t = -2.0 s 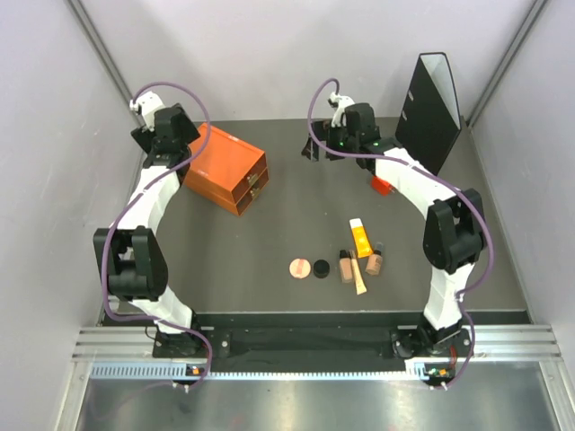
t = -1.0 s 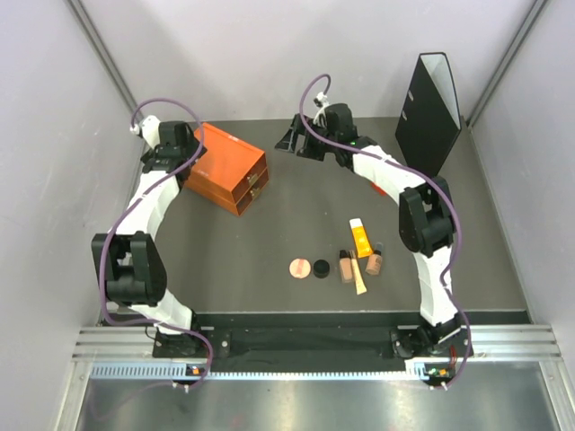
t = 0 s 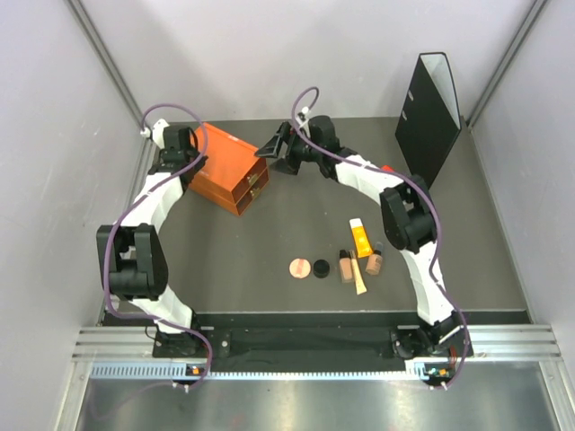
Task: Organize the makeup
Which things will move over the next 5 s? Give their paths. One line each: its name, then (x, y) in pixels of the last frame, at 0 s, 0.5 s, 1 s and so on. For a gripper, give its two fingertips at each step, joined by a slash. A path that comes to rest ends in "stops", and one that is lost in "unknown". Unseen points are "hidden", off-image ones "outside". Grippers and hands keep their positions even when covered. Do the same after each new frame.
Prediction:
clear drawer with gold handle: (230, 165) (230, 165) (230, 165) (230, 165) (230, 165) (234, 168) (250, 176) (257, 181) stops
robot's right gripper: (255, 155)/(269, 167) (258, 177)/(267, 191) (250, 171)/(254, 181) (250, 178)/(254, 187) (248, 177)/(250, 182) (254, 180)/(256, 185) (271, 189)/(272, 194) (280, 192)/(282, 198) (285, 195)/(293, 214) (319, 196)/(337, 201) (355, 236)/(376, 235)

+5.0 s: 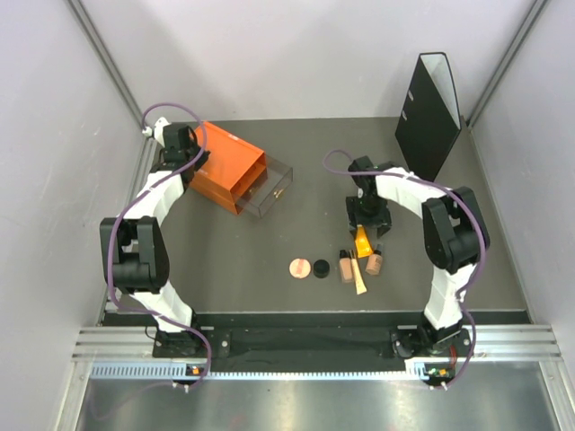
yellow tube with white cap: (360, 238) (359, 236) (351, 225) (324, 168) (290, 155) (270, 163) (264, 179) (261, 186) stops
robot's right gripper: (357, 238)/(377, 236) (350, 233)/(366, 231) (350, 223)/(352, 223) (323, 164)/(325, 164) (290, 151)/(292, 151) (261, 157)/(262, 158) (254, 157)/(266, 166) (292, 157)/(308, 164) (350, 239)/(370, 240) (370, 263)/(388, 264) (373, 262)/(377, 262)

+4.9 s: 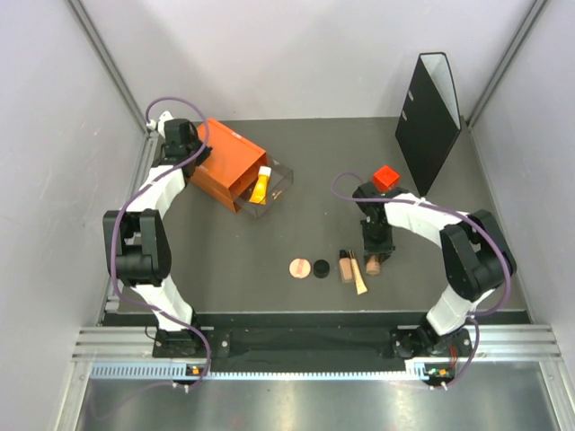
round foundation bottle: (374, 260) (358, 214) (312, 145) (277, 158) (263, 163) (264, 173) (256, 185) (247, 197) stops
robot's right gripper: (372, 262)/(378, 262) (355, 216)/(363, 215) (308, 146)/(316, 146) (270, 158)/(277, 162) (257, 161)/(262, 166) (258, 173)/(265, 180) (253, 168)/(263, 178) (285, 170)/(298, 176) (333, 242)/(349, 237) (340, 254)/(354, 248) (340, 261)/(352, 255)

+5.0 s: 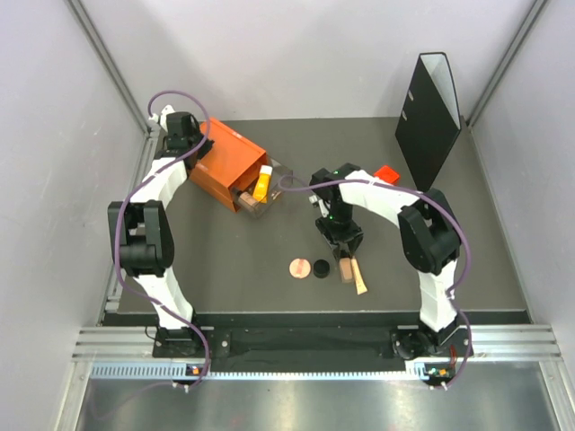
square foundation bottle with black cap: (346, 267) (346, 267) (349, 267) (347, 267) (346, 268) (347, 268) (344, 262) (328, 240) (284, 192) (259, 161) (256, 166)
robot's right gripper: (339, 260)/(352, 255) (341, 267)/(351, 262) (344, 272)/(356, 267) (352, 270)/(353, 269) (350, 272)/(361, 266) (341, 269)/(354, 263) (344, 268)/(349, 265) (326, 239)/(333, 236) (278, 183)/(284, 181) (258, 158)/(262, 161) (255, 163)/(259, 166)

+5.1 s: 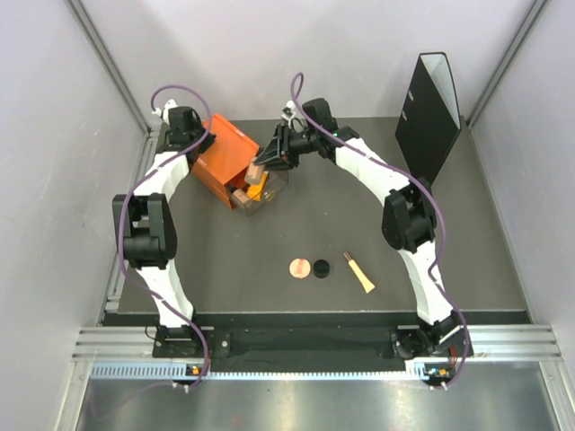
square foundation bottle with black cap: (256, 168) (257, 181) (265, 187) stops
slim beige tube: (360, 274) (360, 274) (360, 274) (360, 274) (360, 274) (361, 274) (345, 244) (307, 203) (270, 177) (256, 160) (257, 170)
robot's right gripper: (256, 165)/(260, 169) (256, 173)/(264, 181) (256, 167)/(266, 177) (317, 189)/(333, 189) (345, 248)/(361, 243) (354, 265)/(359, 263) (342, 240)/(344, 239) (306, 191)/(308, 191) (266, 167)/(267, 168) (257, 149)/(258, 150) (261, 168)/(262, 169)

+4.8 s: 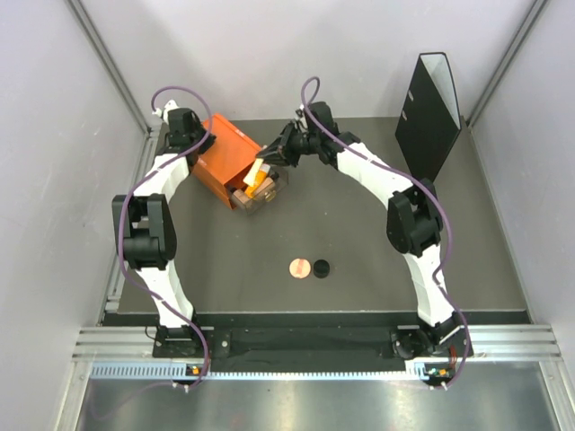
clear drawer with gold handle: (253, 180) (253, 180) (253, 180) (253, 180) (253, 180) (251, 178) (239, 166) (230, 158) stops
slim beige tube: (256, 167) (259, 175) (246, 180) (243, 181) (243, 181) (242, 181) hidden hidden hidden hidden hidden
robot's right gripper: (258, 159)/(259, 160) (260, 166)/(264, 170) (254, 158)/(262, 169) (271, 164)/(275, 165) (290, 190)/(290, 190) (285, 189)/(285, 189) (262, 177)/(262, 177) (245, 170)/(245, 170) (265, 169)/(273, 174) (260, 171)/(269, 186) (258, 182)/(264, 197)

